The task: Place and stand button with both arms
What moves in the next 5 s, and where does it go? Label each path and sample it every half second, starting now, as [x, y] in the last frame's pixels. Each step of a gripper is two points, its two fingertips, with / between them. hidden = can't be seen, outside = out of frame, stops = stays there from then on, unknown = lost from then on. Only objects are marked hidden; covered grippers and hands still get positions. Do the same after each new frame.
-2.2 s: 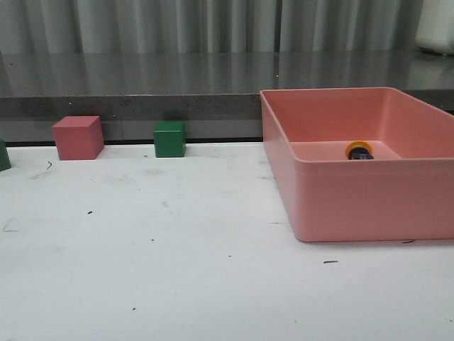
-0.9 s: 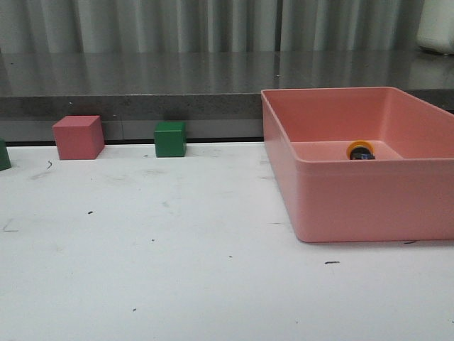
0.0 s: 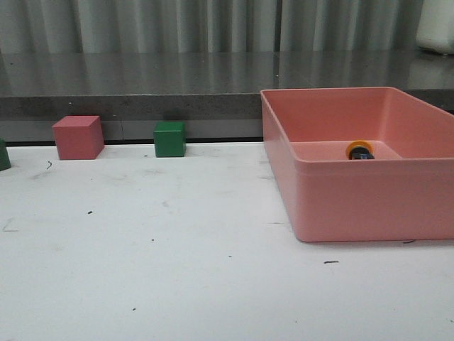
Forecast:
yellow-capped push button: [362, 160] [362, 160] [362, 160] [362, 160] [362, 160] [362, 160] [362, 160] [362, 160] [362, 160] [352, 138] [277, 106]
robot's right gripper: outside outside outside outside outside [419, 47]/outside [357, 101]/[402, 101] [336, 147]/[379, 149] [343, 169]/[373, 170] [350, 147]/[371, 148] [274, 84]/[296, 86]

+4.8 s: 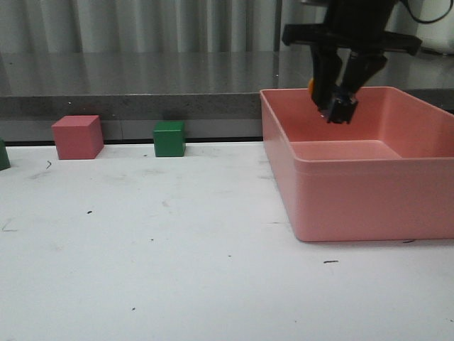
yellow-capped push button: [335, 100] [187, 115] [132, 175] [139, 207] [143, 215] stops
robot's right gripper: [315, 102]/[337, 104] [169, 103]/[197, 107] [109, 185]/[137, 187] [126, 214]/[153, 216] [118, 212]/[163, 215] [122, 87]/[171, 86] outside outside outside outside outside

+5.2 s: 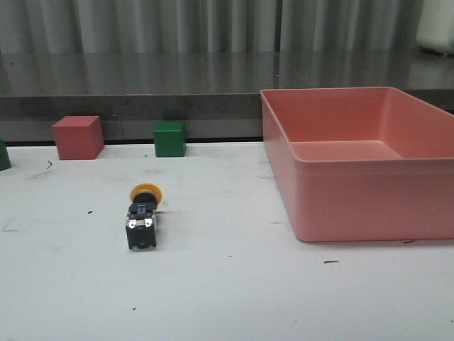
yellow-capped push button: [143, 216] [143, 216] [143, 216] [143, 216] [143, 216] [143, 215] [128, 175] [61, 110] [24, 96] [19, 114] [15, 131]
robot's left gripper: outside outside/[33, 48] [79, 153]/[136, 157] [116, 191]/[169, 194] [118, 217]/[168, 220] [135, 219]/[162, 219] [126, 194]/[151, 197] [64, 107]/[90, 110] outside/[23, 56] outside outside/[20, 119]

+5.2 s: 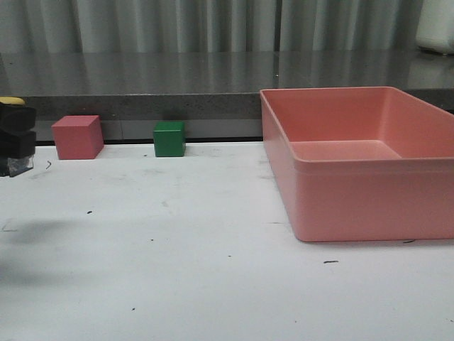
yellow-capped push button: [13, 138] [34, 150] [55, 161] [64, 176] [55, 191] [42, 201] [37, 205] stops
robot's left gripper: [3, 125]/[31, 128] [48, 154]/[71, 158] [69, 152]/[90, 156] [67, 170]/[88, 174] [54, 184]/[76, 187] [36, 207]/[64, 212] outside/[33, 243] outside outside outside outside

